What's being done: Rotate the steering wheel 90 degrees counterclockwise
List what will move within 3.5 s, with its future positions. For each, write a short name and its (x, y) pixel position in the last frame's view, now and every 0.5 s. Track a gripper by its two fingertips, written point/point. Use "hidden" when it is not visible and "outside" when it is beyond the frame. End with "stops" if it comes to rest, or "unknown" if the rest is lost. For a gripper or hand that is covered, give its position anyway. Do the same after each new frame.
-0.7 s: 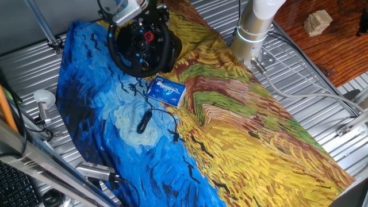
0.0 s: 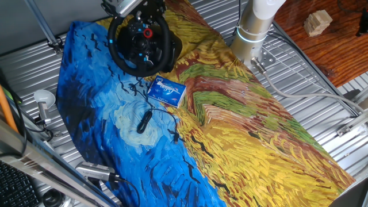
gripper: (162, 18)/(157, 23) (162, 18)/(157, 23) (163, 16)/(155, 23) (166, 9)/(152, 21) (167, 6)/(144, 18) (165, 19)/(147, 19) (164, 31)/(161, 29) (175, 40)/(175, 40)

